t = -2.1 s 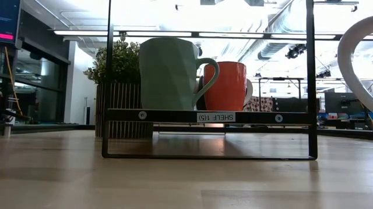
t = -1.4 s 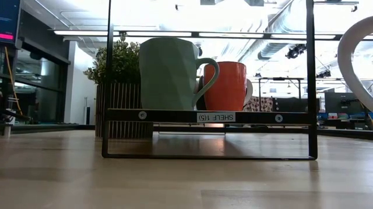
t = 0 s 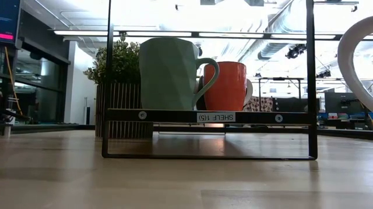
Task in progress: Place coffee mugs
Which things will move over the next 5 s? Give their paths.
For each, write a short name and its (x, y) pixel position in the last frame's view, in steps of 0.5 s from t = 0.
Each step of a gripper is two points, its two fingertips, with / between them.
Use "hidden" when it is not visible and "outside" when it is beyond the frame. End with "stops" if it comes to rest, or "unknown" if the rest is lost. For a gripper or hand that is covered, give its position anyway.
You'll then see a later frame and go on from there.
yellow patterned mug: hidden hidden (278, 26) (257, 50) (248, 63) (243, 71) (240, 74) (238, 76) stops
robot's right gripper: outside (318, 7)/(318, 7) (271, 27)/(271, 27) (245, 54)/(245, 54) (238, 62)/(238, 62) (234, 72)/(234, 72) (233, 73)/(233, 74) (235, 60)/(234, 62) outside/(272, 4) outside outside

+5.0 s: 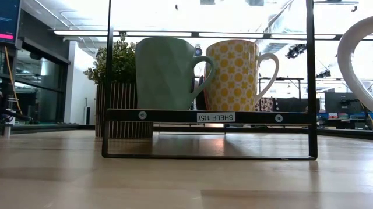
robot's left gripper: outside outside (30, 35)/(28, 33) (49, 38)/(47, 33) (48, 39)/(45, 35) (40, 39)/(37, 34) (40, 39)/(37, 34) (40, 39)/(37, 34) (35, 38)/(31, 34) (35, 38)/(31, 34) (31, 38)/(27, 33)
robot's right gripper: outside outside (359, 20)/(355, 28) outside/(367, 31) outside outside outside outside outside outside outside

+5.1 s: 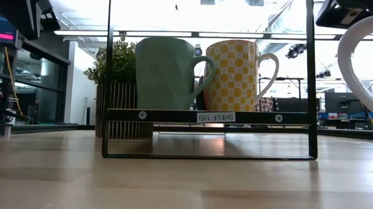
white mug with blue leaves: (361, 64) (361, 64) (363, 52) (365, 39) (356, 46) (334, 39) (323, 39) (311, 51) (291, 50) (278, 46) (273, 58)
robot's left gripper: (31, 38)/(27, 33) (32, 38)/(28, 33) (36, 39)/(32, 34) (41, 39)/(37, 35) stops
robot's right gripper: outside outside outside outside (341, 33)/(341, 33) (310, 31)/(310, 31) (297, 25)/(297, 25) (285, 41)/(285, 41) (265, 38)/(265, 38) (256, 33)/(256, 33) (252, 45)/(252, 45)

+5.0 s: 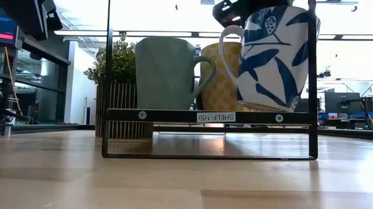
white mug with blue leaves: (273, 58) (268, 48) (266, 50) (264, 54) (266, 56) stops
robot's left gripper: (40, 39)/(37, 34) (40, 39)/(37, 34) (40, 39)/(37, 34) (40, 39)/(37, 34) (40, 39)/(37, 34) (40, 39)/(37, 34) (39, 41)/(36, 36) (39, 42)/(35, 38) outside outside outside
robot's right gripper: (252, 45)/(252, 45) (247, 36)/(247, 36) (246, 38)/(246, 38) (244, 42)/(241, 43) (244, 42)/(238, 45) outside outside outside outside outside outside

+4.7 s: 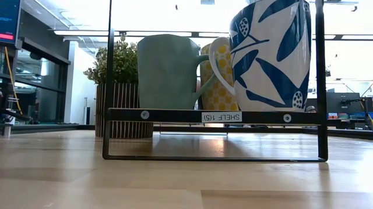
red and white patterned mug: hidden hidden hidden hidden hidden hidden hidden hidden hidden (5, 45) (15, 57)
robot's left gripper: outside outside outside outside outside outside outside outside outside (6, 63)/(5, 63) (29, 40)/(28, 40)

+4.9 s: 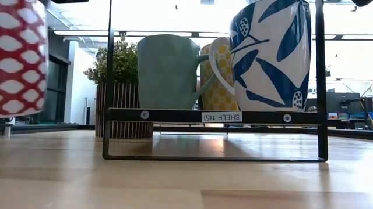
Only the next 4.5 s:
red and white patterned mug: (17, 57) (6, 53) hidden hidden hidden hidden hidden hidden hidden hidden
robot's left gripper: (29, 40)/(29, 40) outside outside outside outside (9, 34)/outside outside outside outside outside

